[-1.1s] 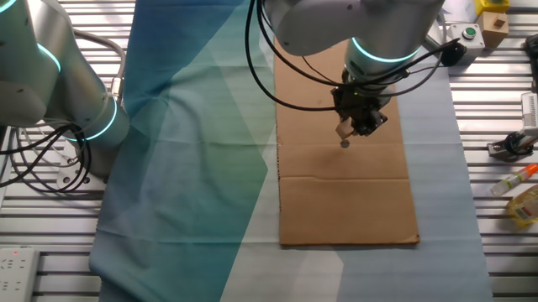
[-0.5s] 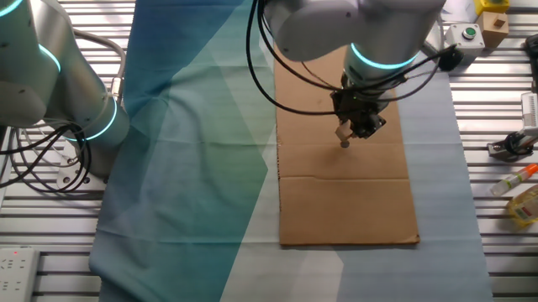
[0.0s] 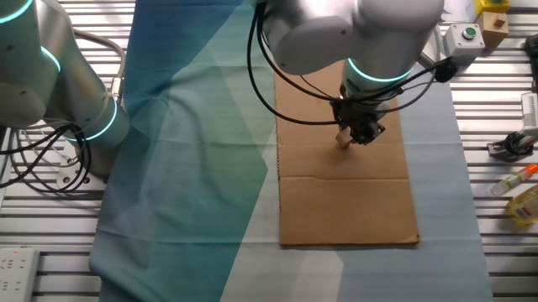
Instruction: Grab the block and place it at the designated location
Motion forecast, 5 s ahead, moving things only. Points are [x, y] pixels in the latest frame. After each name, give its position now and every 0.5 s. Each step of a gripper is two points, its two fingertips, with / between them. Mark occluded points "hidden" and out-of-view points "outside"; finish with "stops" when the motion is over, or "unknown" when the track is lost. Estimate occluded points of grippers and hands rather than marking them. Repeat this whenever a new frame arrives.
gripper: [346, 133]/[354, 141] [348, 135]/[356, 143] [347, 136]/[356, 144] [346, 136]/[355, 144] [346, 137]/[355, 145] [343, 135]/[360, 149] [338, 130]/[365, 152] [339, 123]/[366, 145] [344, 108]/[360, 124] [362, 80]/[367, 87] [364, 50]/[364, 50]

